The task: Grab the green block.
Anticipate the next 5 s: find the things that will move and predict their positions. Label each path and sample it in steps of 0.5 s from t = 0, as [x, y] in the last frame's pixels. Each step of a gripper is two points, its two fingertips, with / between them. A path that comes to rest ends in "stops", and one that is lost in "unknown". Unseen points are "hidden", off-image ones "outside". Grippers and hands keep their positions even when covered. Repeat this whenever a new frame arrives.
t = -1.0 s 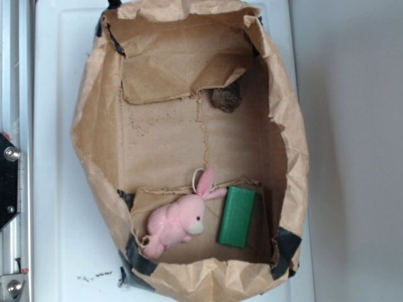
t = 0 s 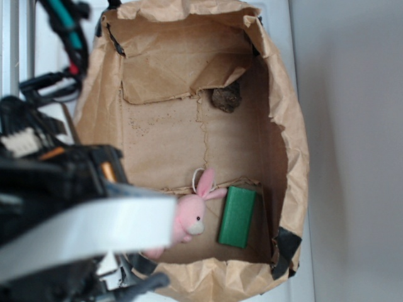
black robot gripper: [66, 204]/[104, 258] [108, 189]/[144, 238] [151, 173]/[184, 219] [193, 157]/[224, 199] [202, 164]/[235, 199] [205, 176]/[240, 206] [214, 189]/[247, 219] [216, 198]/[251, 228] [218, 206]/[257, 233] [218, 205]/[259, 230] [216, 202]/[259, 230]

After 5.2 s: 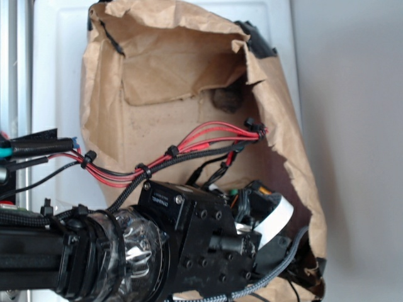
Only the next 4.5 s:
green block: [237, 216] [237, 216] [236, 214] [228, 218] [219, 211] [244, 166] [235, 151] [217, 125] [193, 92] [183, 103]
pink plush bunny: hidden hidden hidden [187, 225] [182, 226] [195, 218] stops
black robot gripper: [215, 201]/[258, 230] [217, 206]/[257, 229] [217, 208]/[254, 225] [210, 214]/[244, 228] [200, 204]/[239, 222] [224, 156]/[266, 178] [221, 132]/[253, 172] [208, 104]/[230, 150] [189, 72]/[201, 116] [179, 82]/[188, 125]

